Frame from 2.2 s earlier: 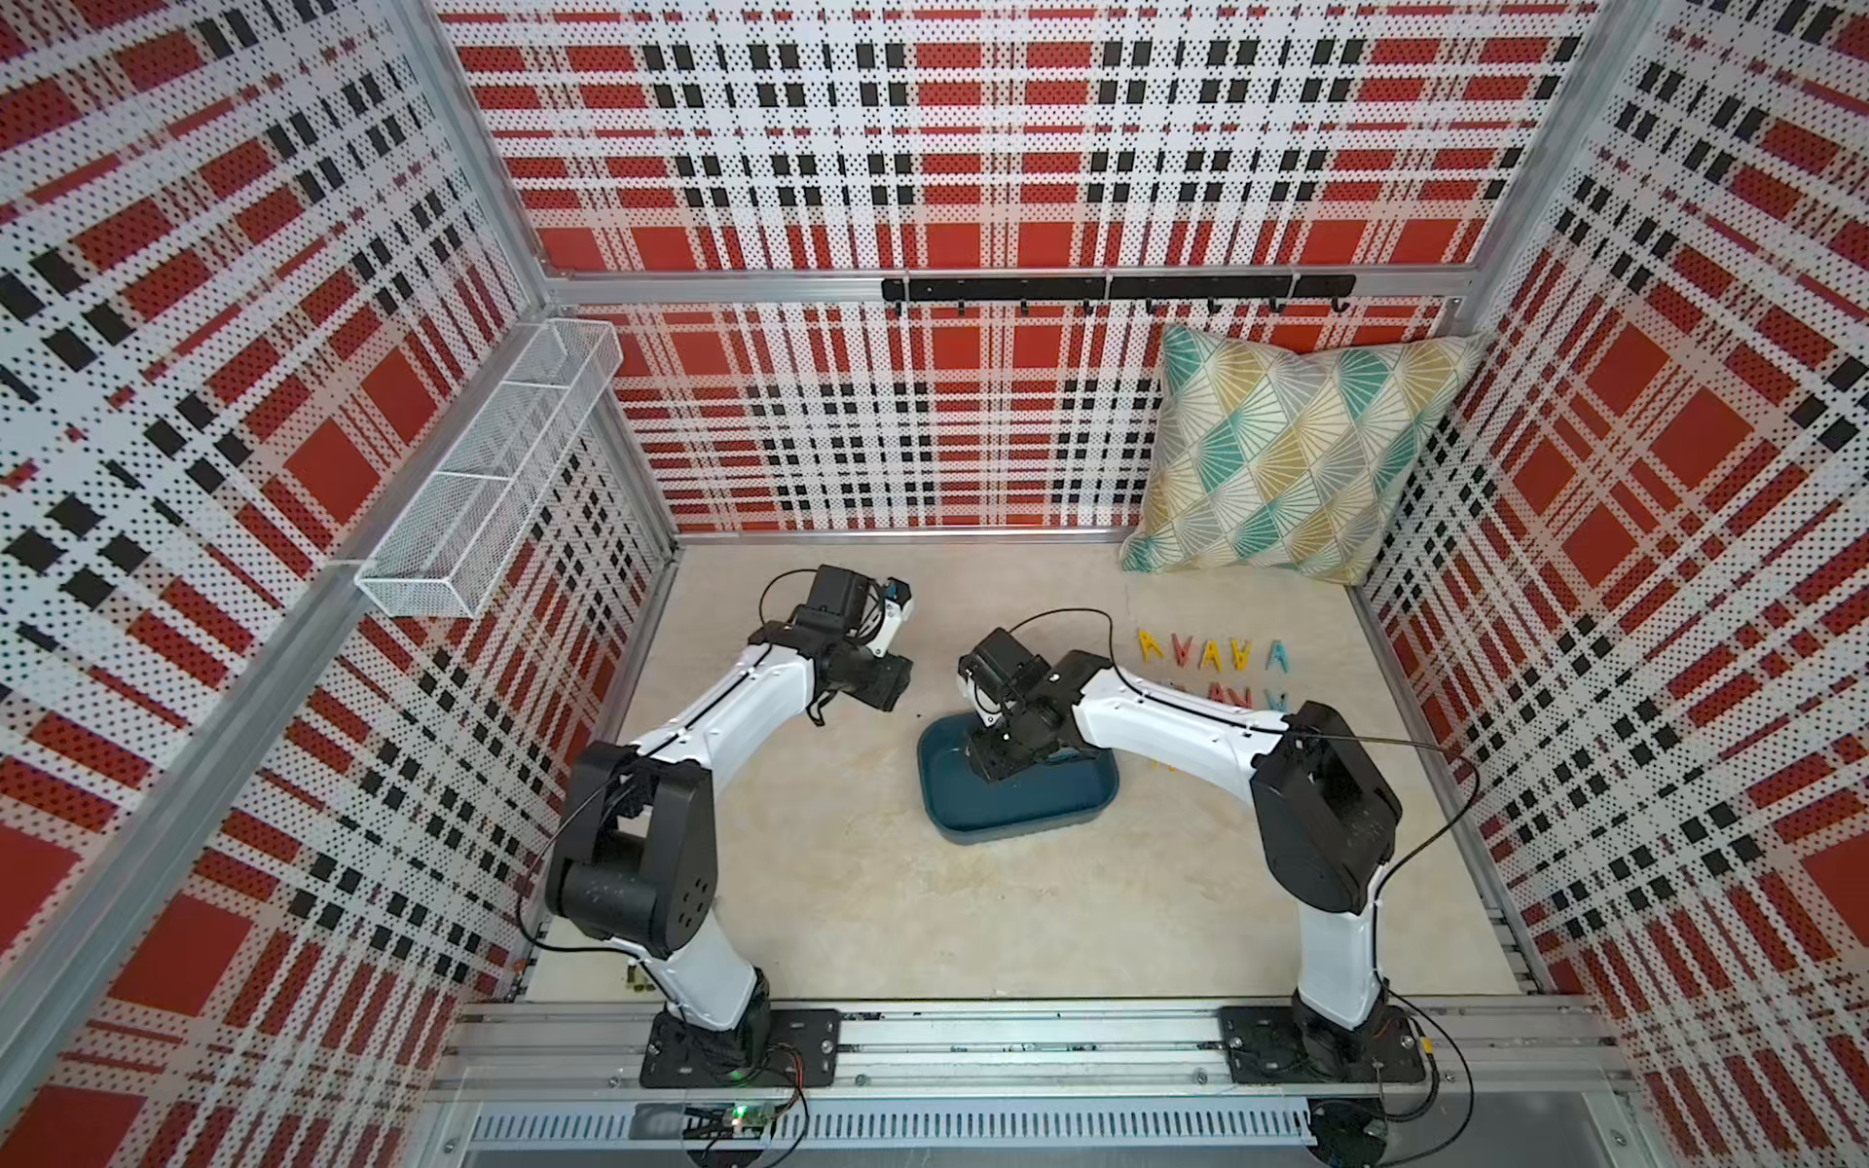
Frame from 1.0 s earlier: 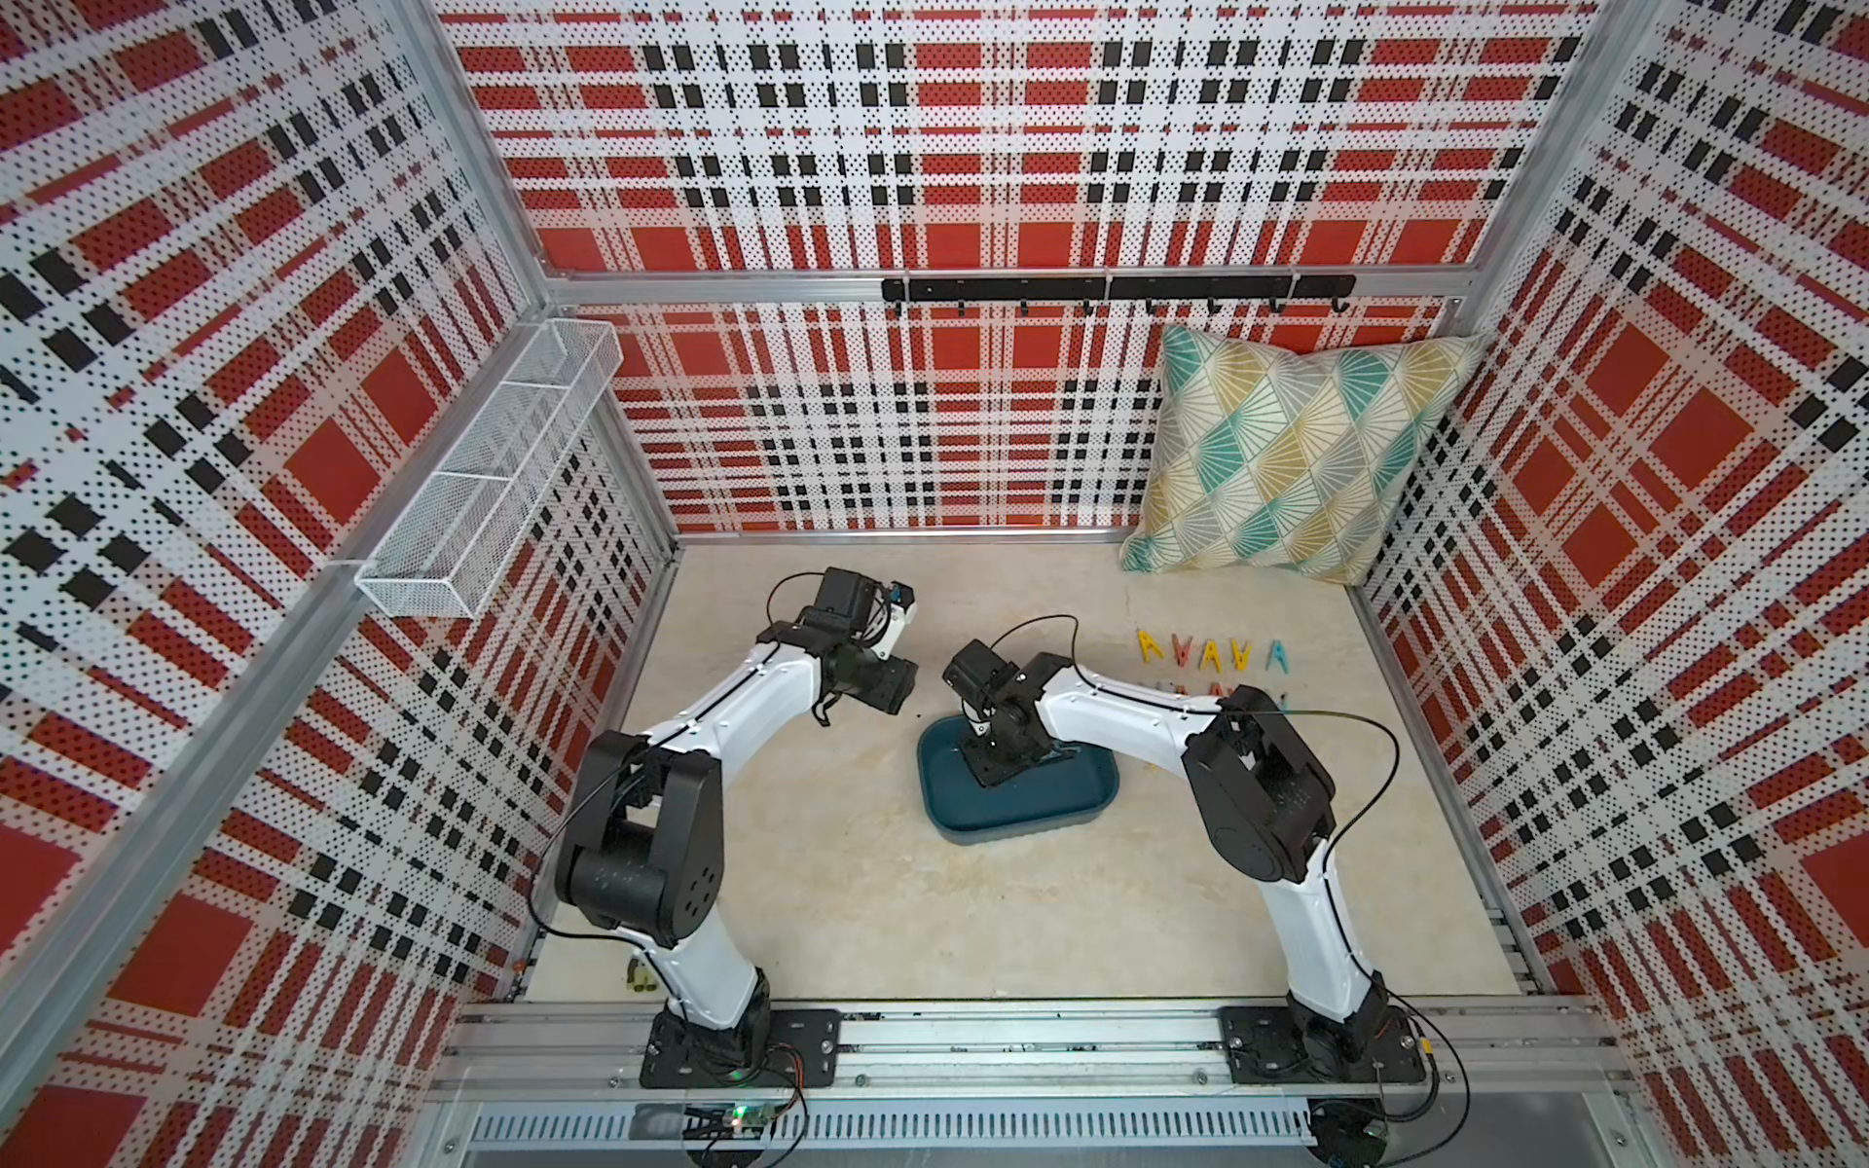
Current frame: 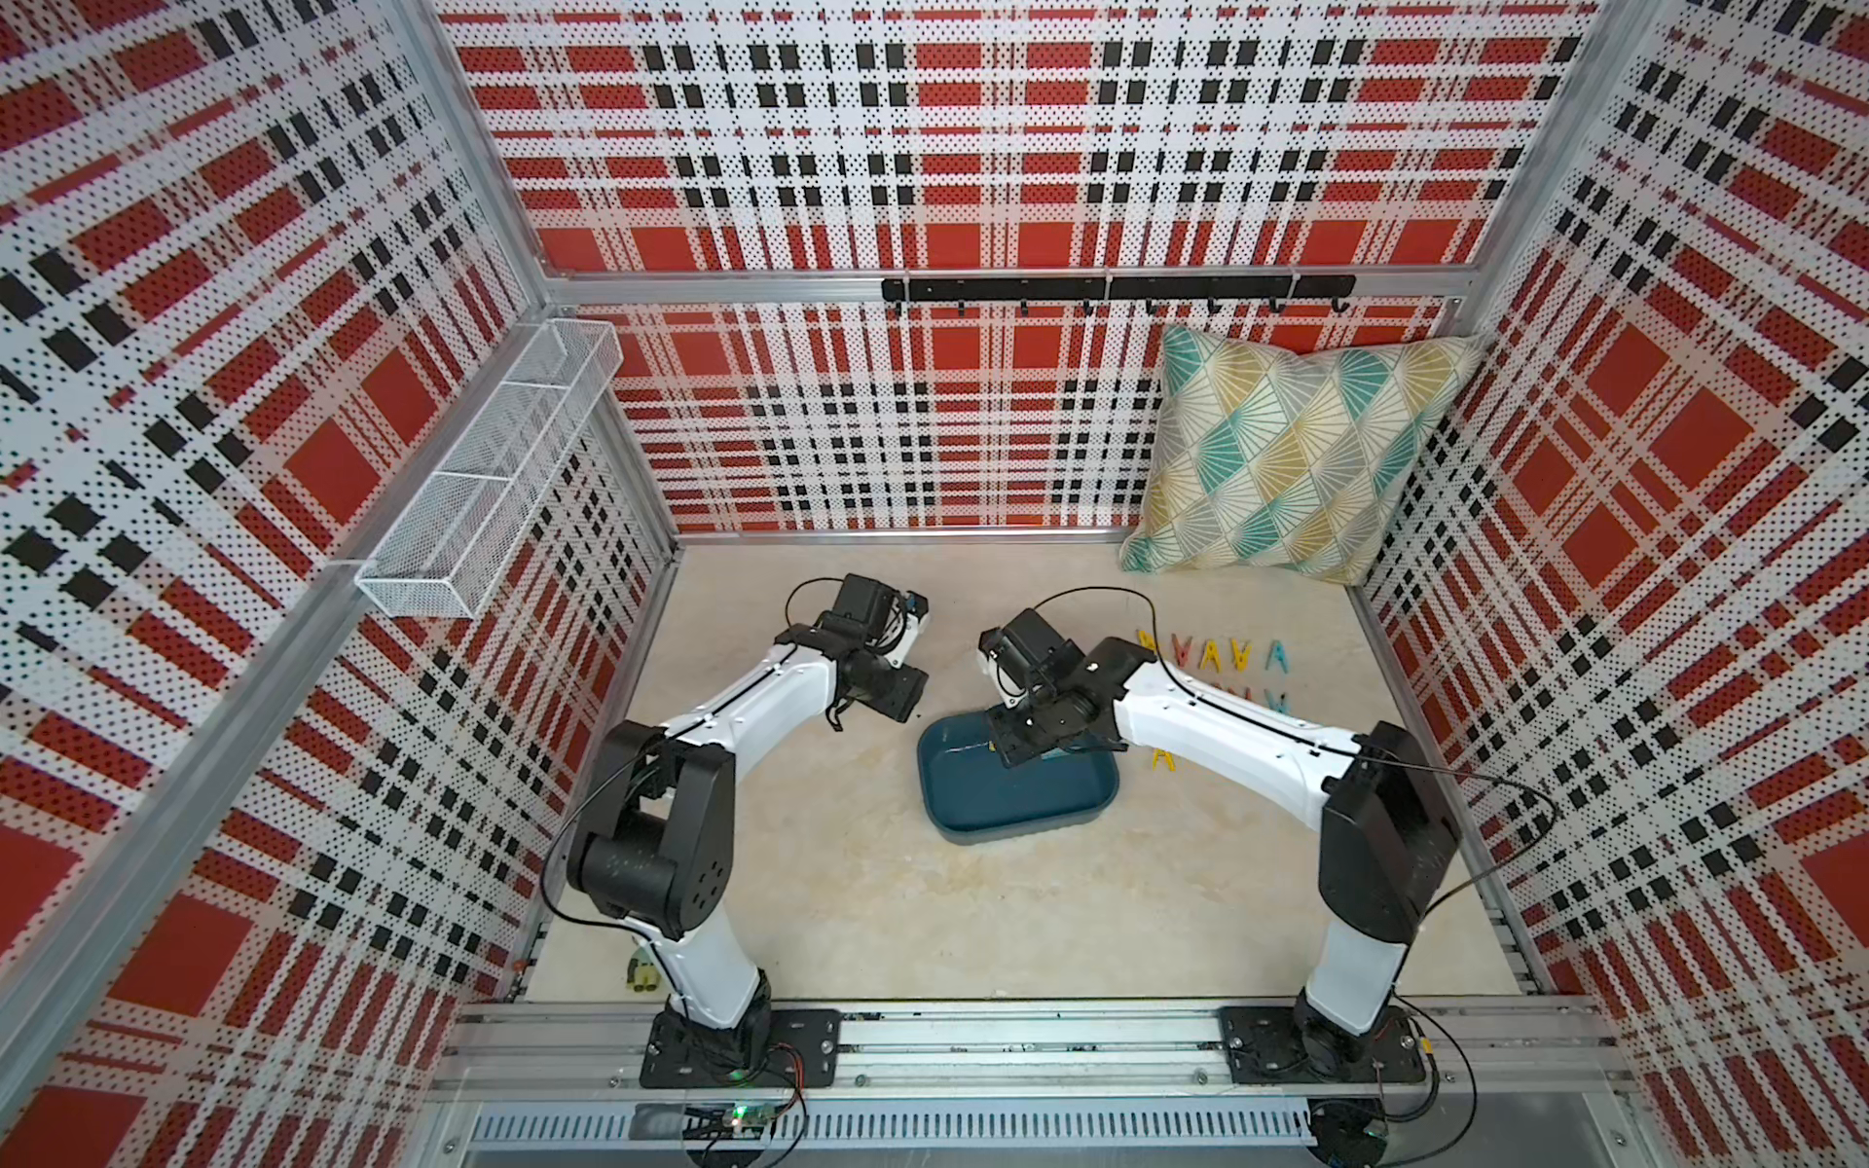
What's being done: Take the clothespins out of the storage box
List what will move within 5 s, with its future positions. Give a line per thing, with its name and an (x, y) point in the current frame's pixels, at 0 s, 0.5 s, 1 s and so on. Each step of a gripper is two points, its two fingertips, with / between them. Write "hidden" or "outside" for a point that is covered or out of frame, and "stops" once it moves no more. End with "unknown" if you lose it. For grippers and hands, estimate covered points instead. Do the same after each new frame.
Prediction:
robot's right gripper: (1004, 739)/(1008, 738) (1148, 730)/(1152, 731) (1191, 760)/(1195, 761) (1187, 765)/(1190, 766) (1182, 763)/(1193, 765) (1184, 725)/(1205, 729) (1093, 709)/(1114, 703) (1060, 750)/(1077, 737) (1051, 763)/(1067, 746) stops

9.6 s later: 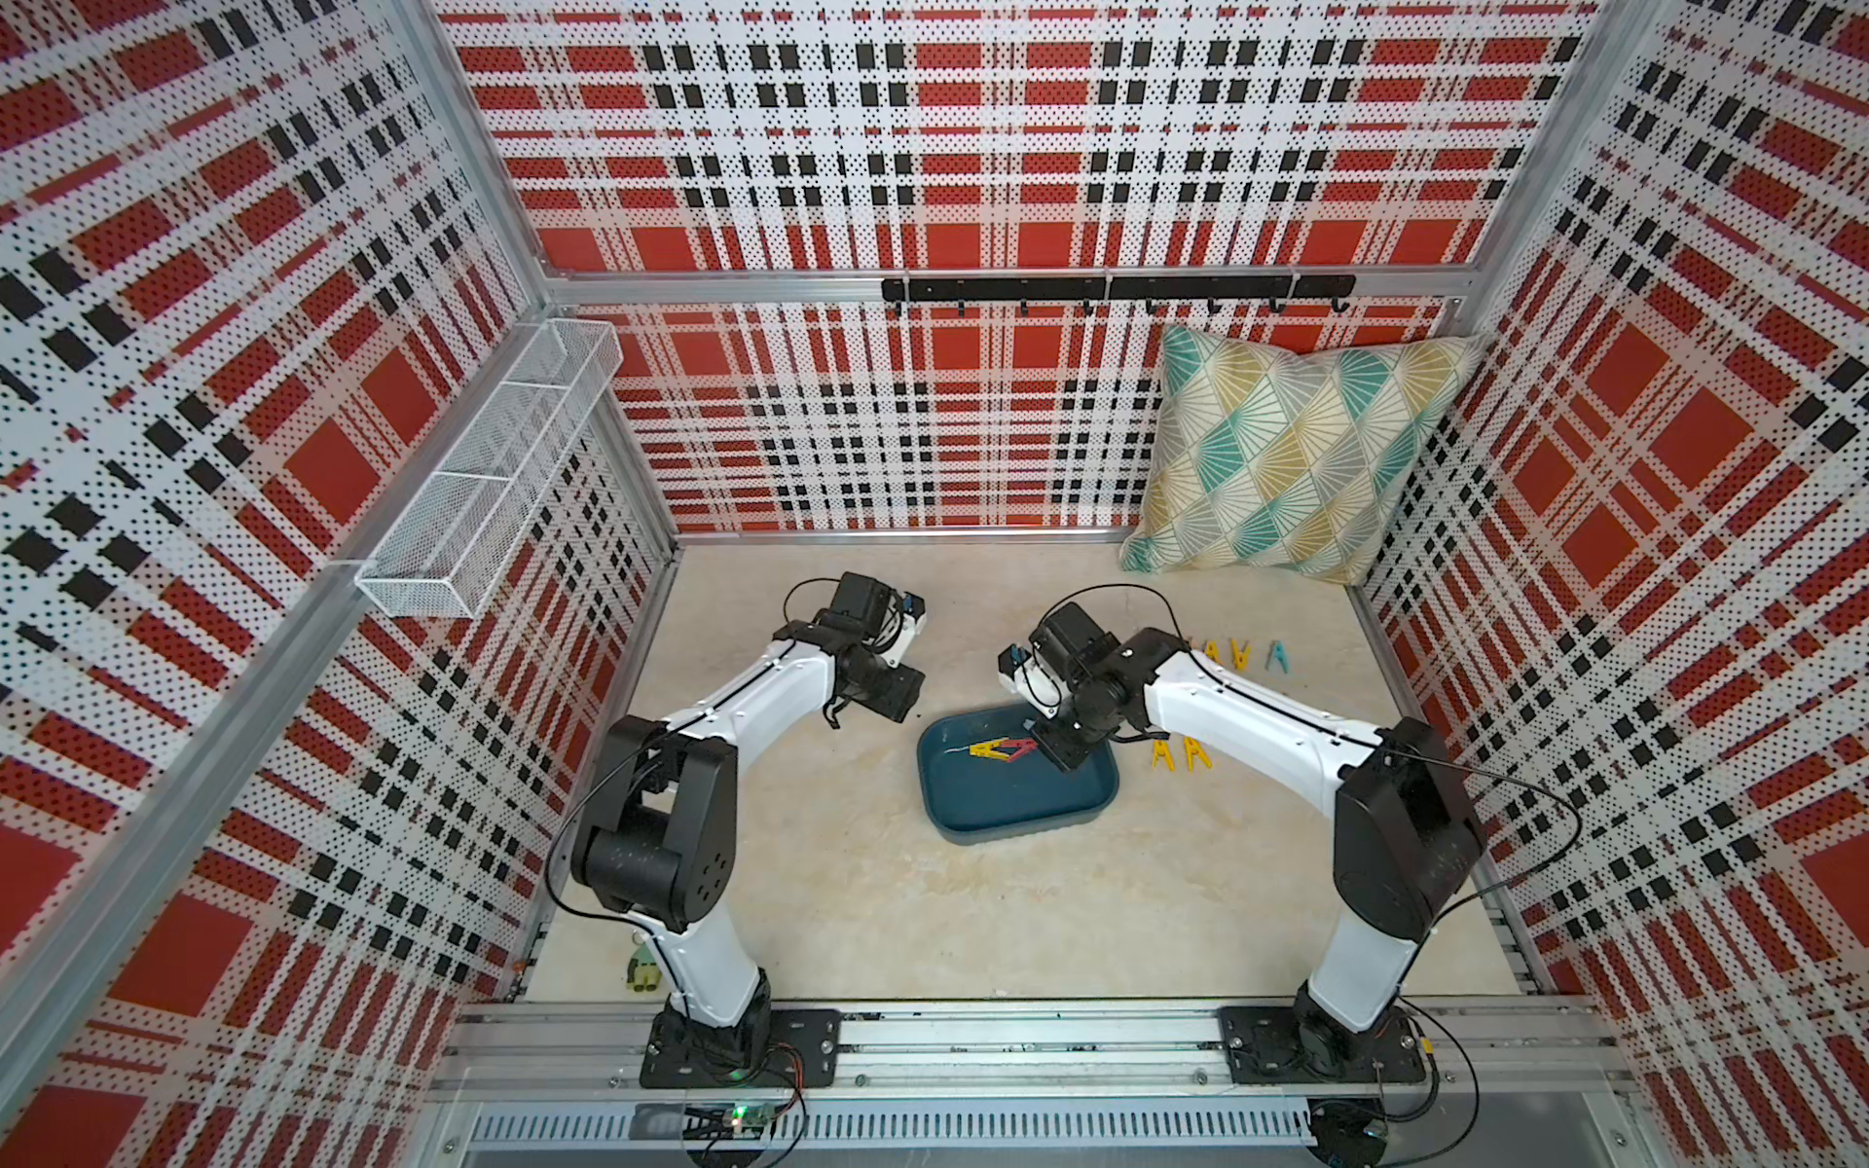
robot's right gripper: (1047, 749)/(1050, 746) (1160, 712)/(1164, 712) (1220, 747)/(1225, 748) (1215, 754)/(1220, 755) (1212, 753)/(1230, 757) (1190, 689)/(1216, 693) (1040, 728)/(1065, 719) (1035, 737)/(1060, 733) (1013, 750)/(1036, 757) stops

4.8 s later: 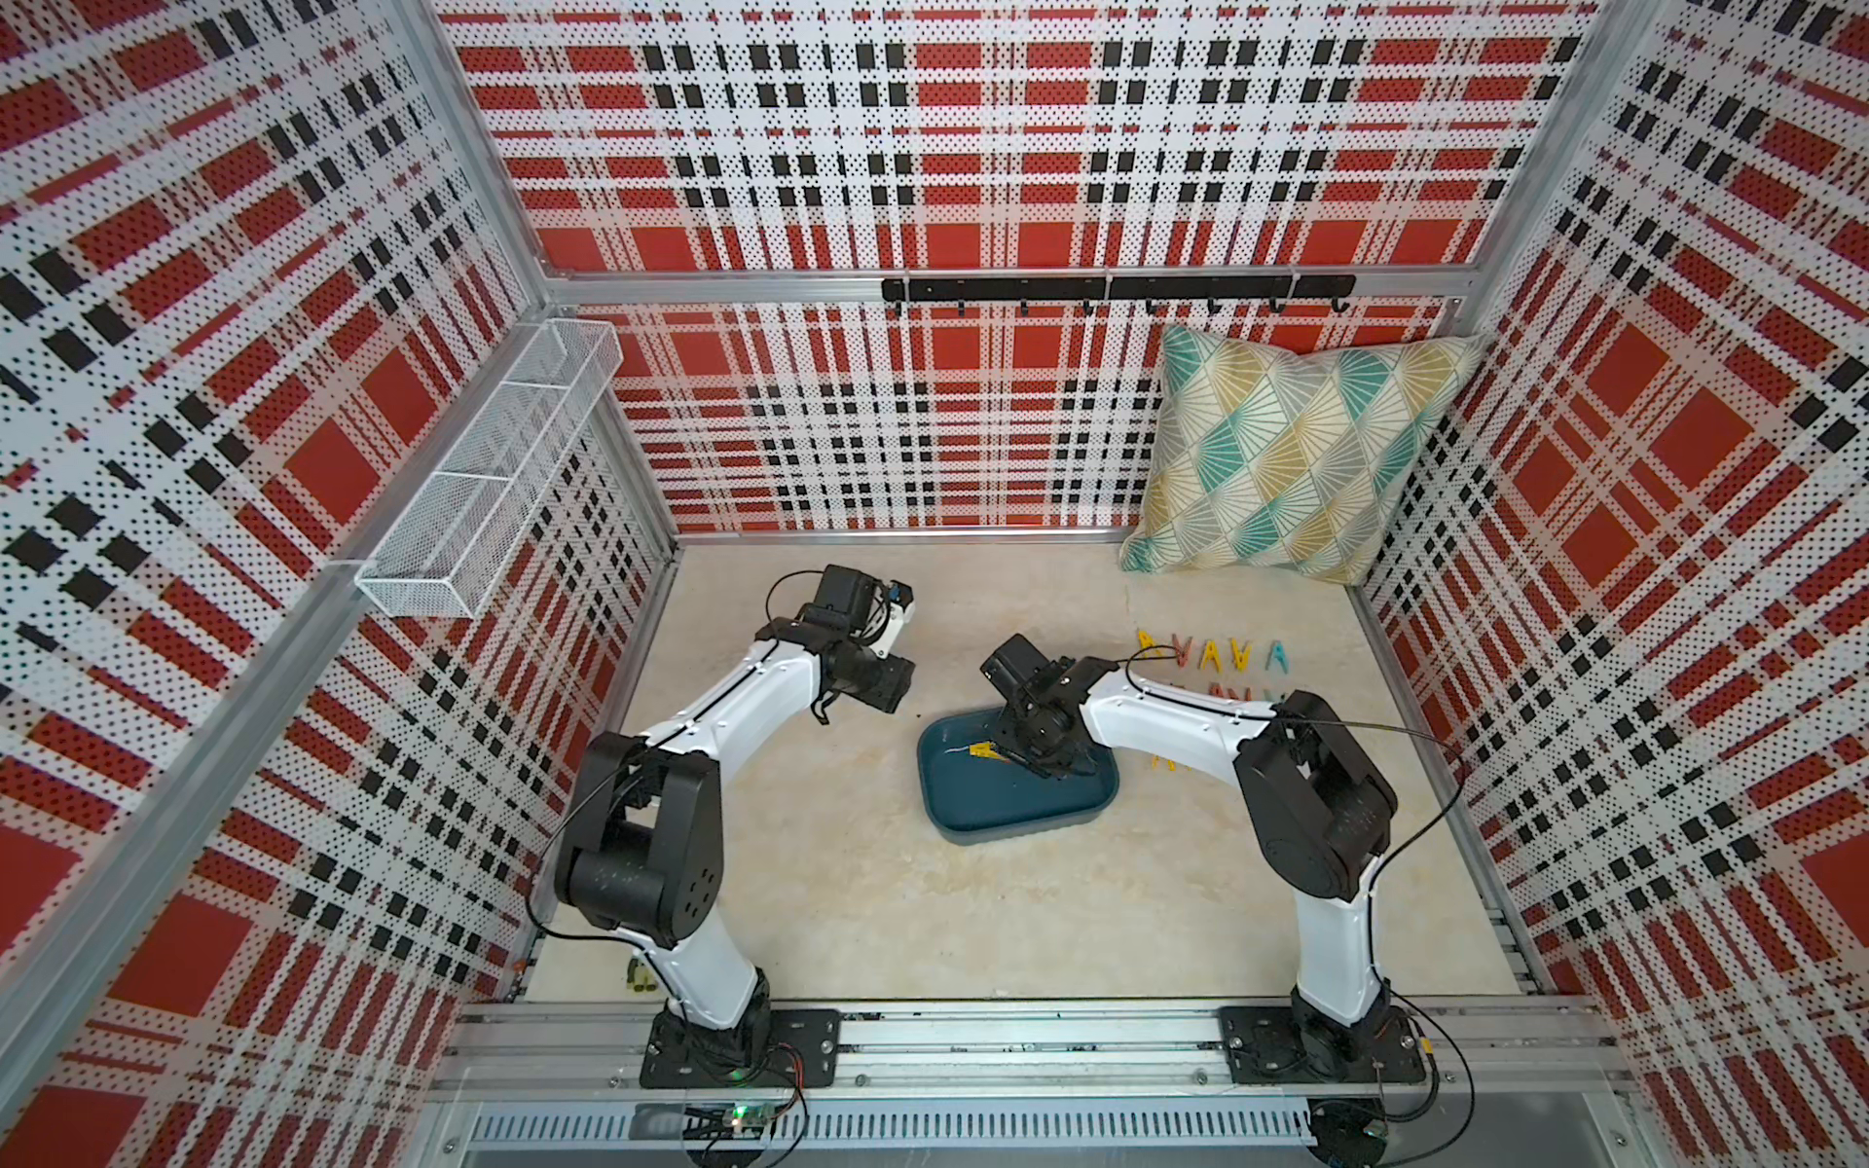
robot's right gripper: (1008, 748)/(1027, 759) (1012, 749)/(1030, 759) (1013, 748)/(1028, 757) (1021, 750)/(1025, 753) (1040, 742)/(1044, 744) (1147, 714)/(1152, 714) (1249, 747)/(1253, 747) (1279, 758)/(1284, 758) stops

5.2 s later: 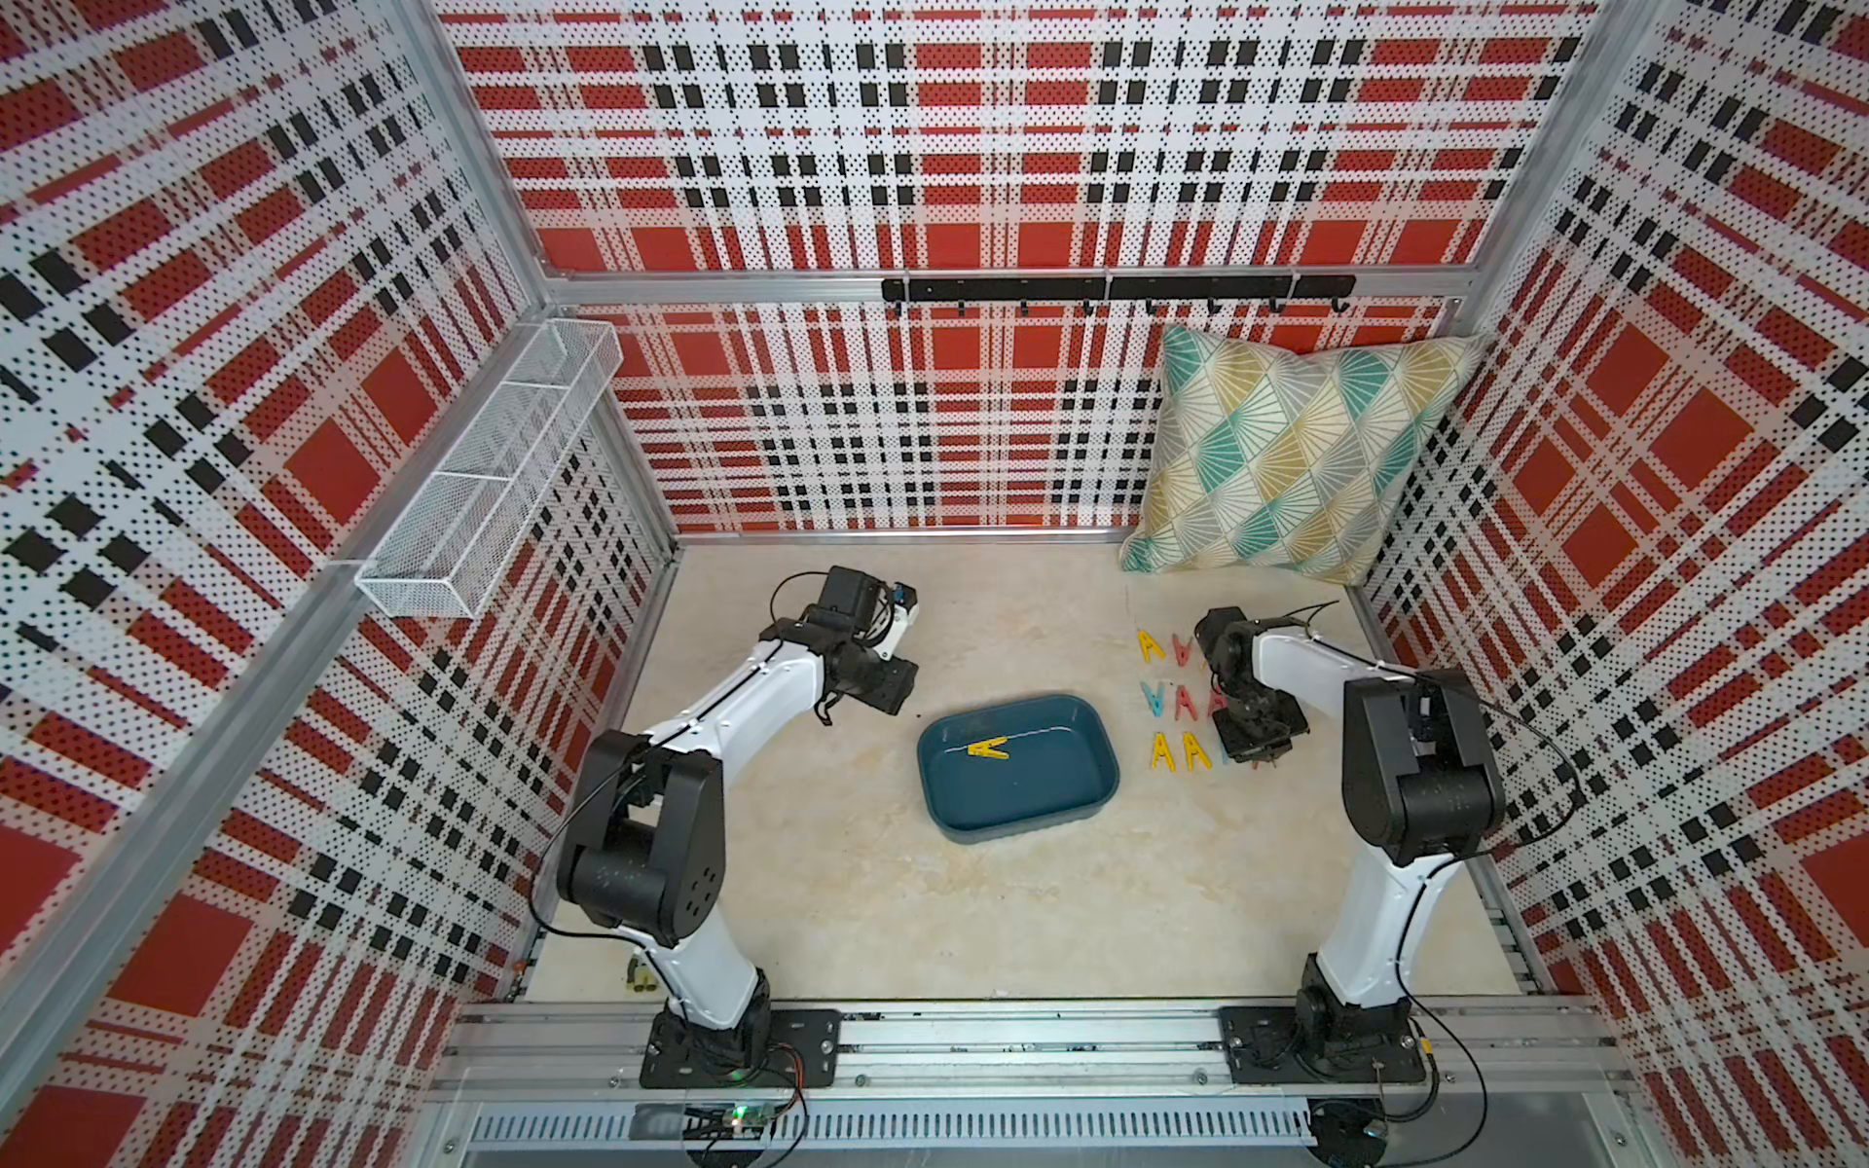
robot's left gripper: (875, 673)/(911, 690) (874, 673)/(911, 690) (872, 672)/(909, 689) (872, 672)/(909, 689) (870, 672)/(907, 688) (861, 670)/(898, 685) (852, 668)/(890, 682) (835, 663)/(873, 674) stops
robot's right gripper: (1270, 756)/(1274, 755) (1263, 754)/(1288, 746) (1243, 718)/(1319, 703) (1288, 637)/(1376, 660) (1225, 703)/(1274, 738) (1054, 693)/(1096, 690) (1001, 747)/(1032, 727) (991, 767)/(1012, 748) (990, 758)/(1007, 740) (985, 760)/(997, 748) (994, 764)/(997, 762)

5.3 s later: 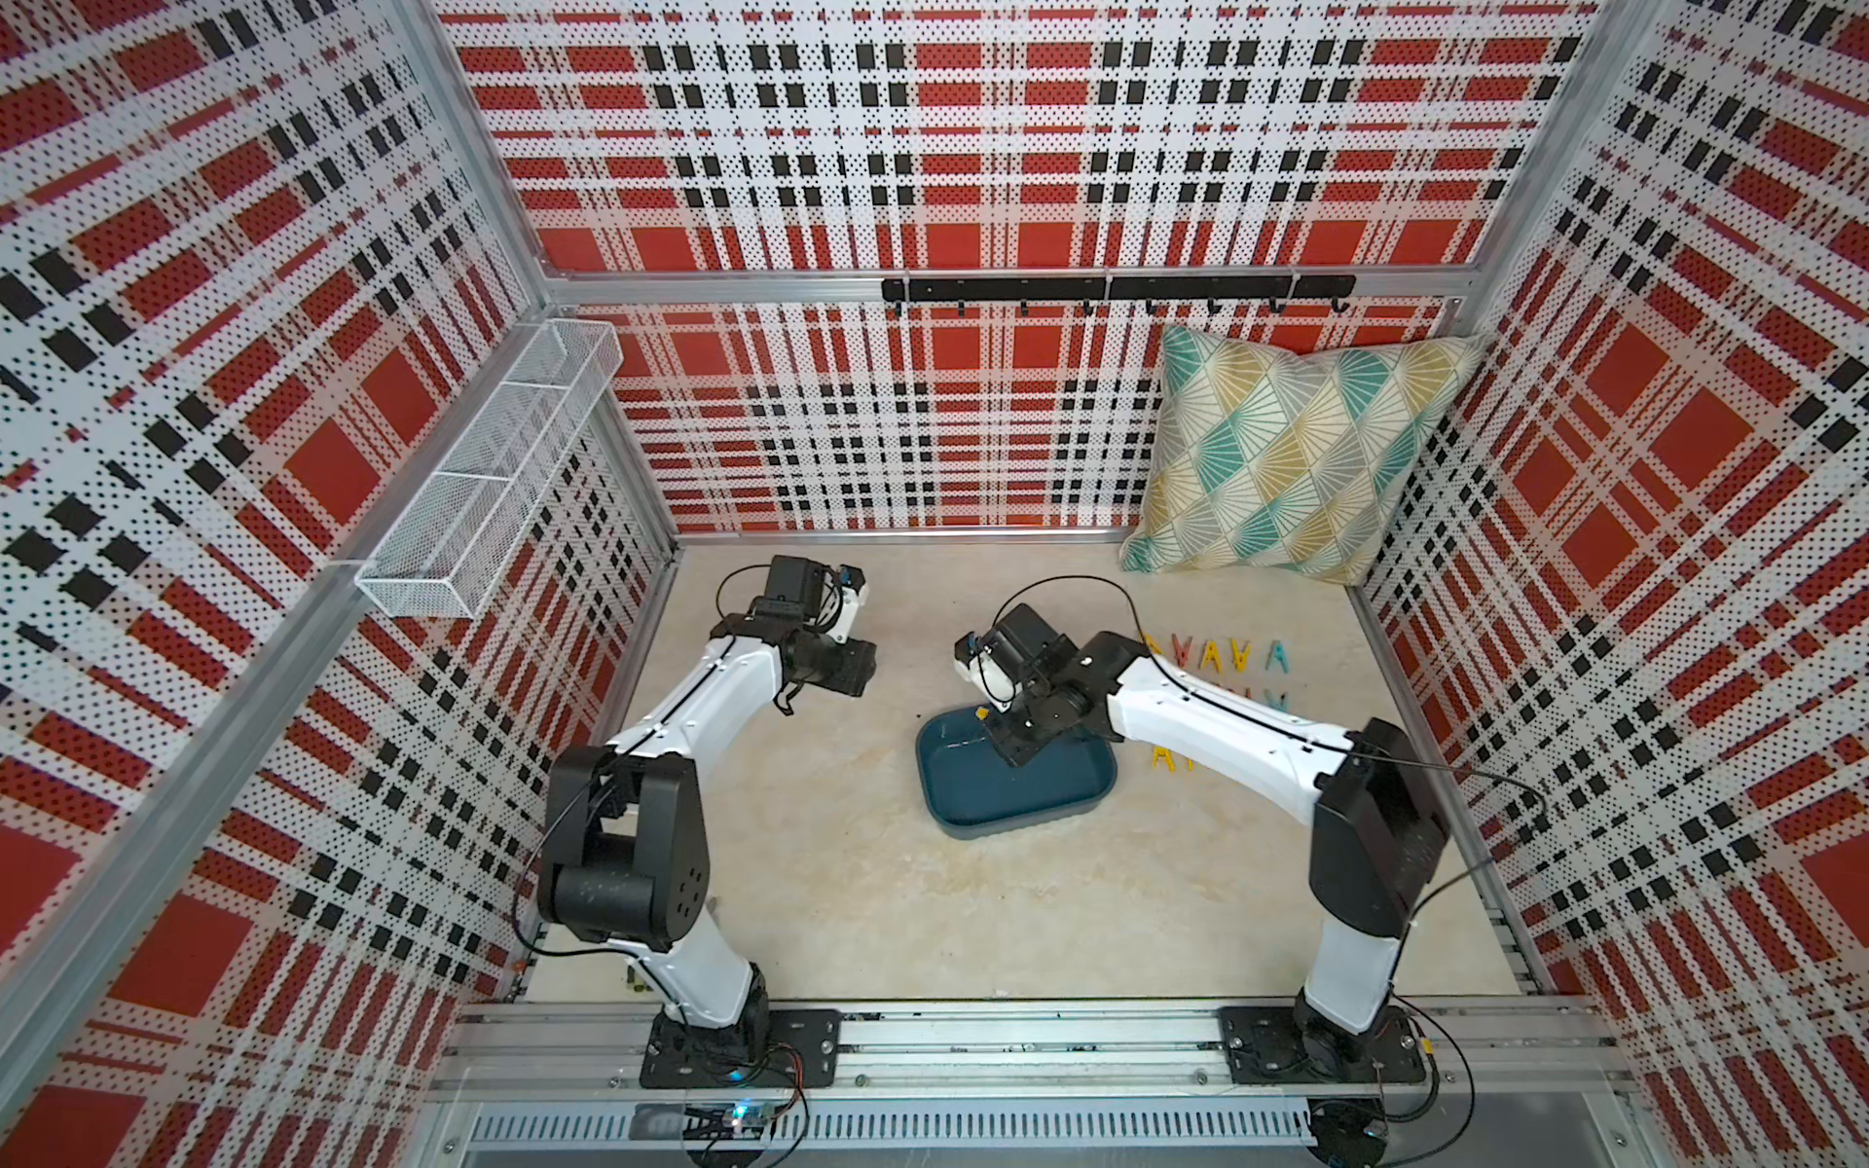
yellow clothespin: (990, 712) hidden hidden hidden hidden hidden (1308, 748) hidden hidden hidden hidden
robot's left gripper: (834, 659)/(873, 670) (836, 659)/(875, 670) (841, 659)/(879, 671) (842, 659)/(880, 671) (841, 659)/(879, 671) (841, 657)/(879, 669) (835, 654)/(875, 667) (763, 649)/(819, 657) (740, 691)/(811, 693) (743, 687)/(815, 685) (734, 683)/(807, 678)
robot's right gripper: (997, 739)/(1000, 737) (1137, 706)/(1141, 705) (1281, 763)/(1284, 765) (1307, 763)/(1311, 765) (1297, 753)/(1301, 755) (1296, 746)/(1314, 755) (1269, 670)/(1319, 688) (1199, 655)/(1269, 661) (1206, 636)/(1277, 639) (1213, 680)/(1286, 679) (1207, 699)/(1279, 694)

